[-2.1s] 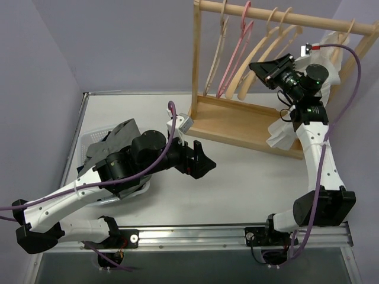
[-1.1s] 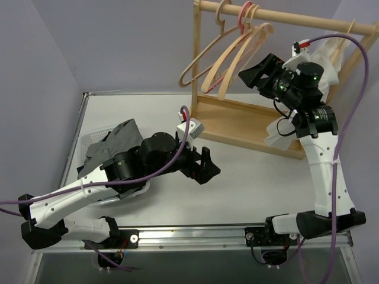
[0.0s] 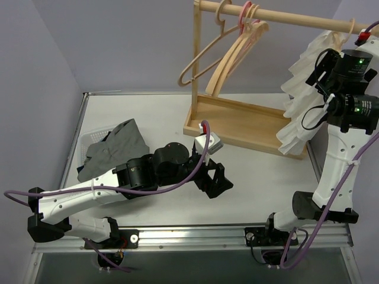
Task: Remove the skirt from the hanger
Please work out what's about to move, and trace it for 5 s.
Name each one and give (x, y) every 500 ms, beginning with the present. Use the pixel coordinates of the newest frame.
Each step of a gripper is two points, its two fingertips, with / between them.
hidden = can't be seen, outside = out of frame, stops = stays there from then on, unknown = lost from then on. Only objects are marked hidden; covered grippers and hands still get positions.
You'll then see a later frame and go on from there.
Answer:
white pleated skirt: (309, 95) (308, 81) (304, 85) (303, 96) (305, 97) (306, 100) (308, 98) (302, 102) (283, 127) (261, 172) (245, 196)
wooden skirt hanger: (327, 66) (326, 57) (323, 59) (323, 66) (327, 66) (326, 68) (325, 65) (315, 69) (292, 92) (257, 134) (230, 159)
thin beige hanger: (210, 52) (210, 52) (211, 52) (213, 53) (218, 54) (219, 55) (219, 55) (220, 56) (221, 56) (219, 56) (217, 55)
wooden hanger: (235, 55) (236, 55) (235, 55) (237, 55) (240, 56) (240, 57) (241, 58) (242, 58) (244, 58) (241, 58) (238, 56)
wooden hanger: (240, 56) (242, 56) (240, 56) (242, 56) (245, 58) (245, 58) (246, 58) (247, 59) (248, 59) (247, 58) (245, 57)
robot's left gripper: (219, 166)/(233, 184) (217, 166)/(232, 185) (217, 166)/(231, 184) (217, 167)/(231, 184) (216, 167)/(230, 183) (218, 168)/(230, 185) (216, 171)/(227, 188) (211, 169)/(222, 187) (212, 163)/(223, 183) (217, 143)/(231, 160) (202, 140)/(220, 145)
robot's right gripper: (318, 75)/(337, 85) (308, 85)/(322, 91) (314, 87)/(317, 88) (321, 77)/(324, 78) (319, 69)/(322, 71) (324, 64)/(327, 65) (326, 60)/(329, 61) (320, 55)/(323, 56) (305, 82)/(308, 82) (263, 151)/(264, 152) (249, 167)/(250, 167)

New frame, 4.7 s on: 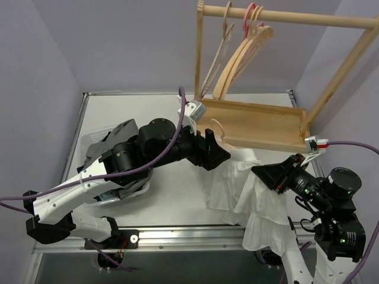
white pleated skirt: (250, 196) (241, 196) (237, 196) (188, 205) (184, 189) (181, 198) (179, 198) (177, 200) (169, 204) (172, 202) (174, 201)
wooden skirt hanger: (238, 156) (223, 161) (220, 161) (201, 161) (196, 166) (192, 173) (189, 173) (186, 176) (178, 179) (180, 176) (181, 174)
wooden hanger: (240, 57) (237, 54) (240, 56) (240, 57) (241, 58) (244, 59) (245, 59) (248, 59) (251, 60) stops
wooden hanger: (245, 58) (244, 56) (246, 57) (245, 57) (246, 58) (248, 59) (249, 60) (251, 60) (255, 60) stops
robot's left gripper: (213, 143)/(230, 154) (197, 135)/(215, 138) (212, 134)/(217, 135) (207, 133)/(208, 133) (205, 142)/(206, 142) (202, 149)/(203, 149) (201, 148)/(202, 149) (200, 151)/(201, 152) (193, 157)/(194, 158) (181, 159)/(182, 160) (187, 157)/(188, 158)
robot's right gripper: (253, 163)/(255, 163) (247, 169)/(248, 168) (246, 171)/(247, 170) (243, 161)/(251, 161) (245, 143)/(254, 146) (231, 144)/(239, 146) (215, 154)/(222, 154) (216, 158)/(220, 158) (221, 162)/(221, 162) (234, 161)/(235, 161) (233, 164)/(240, 165)

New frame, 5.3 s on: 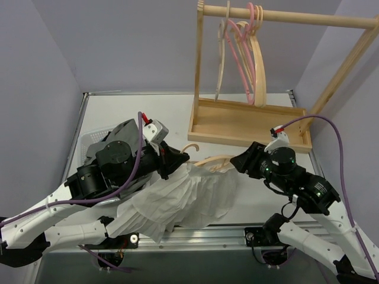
white pleated skirt: (176, 200) (180, 196) (183, 192) (187, 192) (192, 193) (197, 194) (201, 196) (203, 199) (205, 203) (206, 205) (207, 207)
wooden skirt hanger: (182, 173) (187, 168) (191, 164) (203, 165) (218, 169) (232, 172) (248, 172) (263, 171) (279, 172) (269, 173) (259, 173)
robot's left gripper: (189, 154)/(189, 155) (197, 150)/(197, 150) (198, 146)/(198, 147) (201, 146)/(202, 147) (200, 141)/(213, 157) (183, 148)/(197, 170) (193, 171)/(201, 187) (193, 180)/(195, 184) (182, 174)/(189, 183) (180, 171)/(190, 185) (214, 156)/(220, 178)
robot's right gripper: (230, 158)/(238, 160) (212, 144)/(216, 149) (220, 150)/(222, 156) (211, 143)/(212, 151) (219, 148)/(219, 149) (245, 152)/(245, 153) (260, 153)/(260, 154) (274, 156)/(274, 157) (300, 161)/(300, 161) (313, 160)/(313, 160) (266, 155)/(266, 155)

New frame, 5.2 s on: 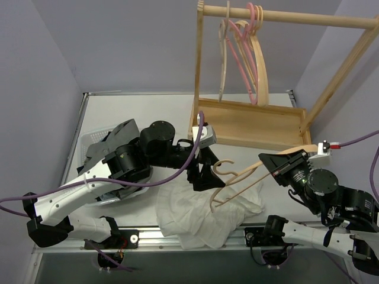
wooden skirt hanger: (253, 173) (245, 172) (234, 159) (228, 145) (232, 140) (235, 149) (260, 162) (284, 131) (293, 104) (268, 120) (252, 144)
robot's left gripper: (221, 163)/(226, 184) (228, 172)/(229, 173) (215, 155)/(215, 155) (219, 139)/(219, 139) (221, 133)/(221, 133) (209, 131)/(229, 137) (181, 134)/(198, 149) (185, 154)/(199, 171) (191, 162)/(204, 181) (190, 152)/(200, 176) (202, 128)/(219, 145)
robot's right gripper: (257, 153)/(257, 154) (250, 149)/(251, 150) (230, 155)/(243, 161) (210, 169)/(220, 170) (209, 176)/(215, 176) (208, 178)/(208, 178) (225, 179)/(225, 179) (251, 153)/(251, 153) (240, 120)/(241, 120) (217, 143)/(217, 143) (224, 178)/(224, 178)

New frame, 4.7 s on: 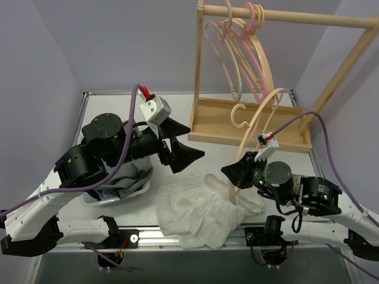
wooden skirt hanger: (253, 134) (248, 149) (239, 158) (233, 158) (229, 153) (220, 148) (219, 147) (219, 147) (220, 151) (240, 161) (266, 153)
thin beige hanger: (225, 56) (224, 56) (220, 55) (215, 53) (220, 55) (221, 56) (222, 56) stops
pink hanger: (245, 57) (242, 57) (238, 56) (234, 55) (237, 57) (239, 57) (241, 58) (240, 58) (243, 58) stops
wooden hanger: (253, 58) (248, 58) (239, 56) (239, 55) (242, 57) (245, 59) (247, 59) (250, 60) stops
wooden hanger: (258, 59) (253, 59) (245, 57) (245, 56) (247, 58) (250, 59) (251, 60) (254, 60) stops
robot's left gripper: (191, 130)/(205, 152) (208, 136)/(226, 147) (213, 142)/(229, 144) (226, 142)/(226, 142) (216, 141)/(216, 141) (211, 134)/(212, 134) (209, 135)/(209, 135) (208, 136)/(209, 136) (202, 137)/(217, 136) (182, 134)/(202, 136) (184, 142)/(203, 150)
robot's right gripper: (221, 167)/(221, 167) (220, 189)/(220, 189) (218, 193)/(218, 193) (217, 194)/(217, 194) (223, 181)/(237, 179) (201, 183)/(218, 180) (199, 186)/(214, 184) (208, 169)/(220, 170) (212, 174)/(213, 174) (224, 180)/(224, 180) (238, 170)/(238, 170)

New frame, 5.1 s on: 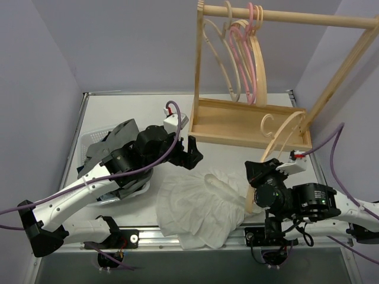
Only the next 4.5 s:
white pleated skirt: (207, 208) (207, 208) (207, 208) (207, 208) (207, 208) (207, 208) (207, 208) (207, 208) (211, 209) (193, 185)
wooden skirt hanger: (274, 150) (288, 111) (295, 81) (302, 67) (307, 63) (312, 60) (314, 54) (309, 55) (310, 64) (309, 63)
pink hanger: (245, 59) (244, 59) (243, 58) (241, 57) stops
wooden hanger: (250, 60) (251, 59) (250, 59) (248, 60) (244, 58) (240, 57) stops
wooden hanger: (255, 60) (255, 60) (255, 60) (252, 60) (249, 59) (246, 58) stops
robot's left gripper: (185, 147)/(203, 156) (186, 150)/(204, 160) (185, 153)/(202, 164) (186, 158)/(202, 169) (189, 168)/(204, 180) (190, 176)/(205, 189) (190, 180)/(205, 193) (193, 188)/(208, 202) (202, 198)/(210, 205) (192, 190)/(193, 190)
robot's right gripper: (245, 162)/(245, 162) (255, 126)/(255, 126) (255, 91)/(255, 91) (275, 73)/(275, 73) (291, 61)/(291, 61) (297, 59)/(297, 59) (296, 63)/(296, 64) (287, 75)/(293, 86) (279, 105)/(286, 115) (270, 125)/(279, 134)

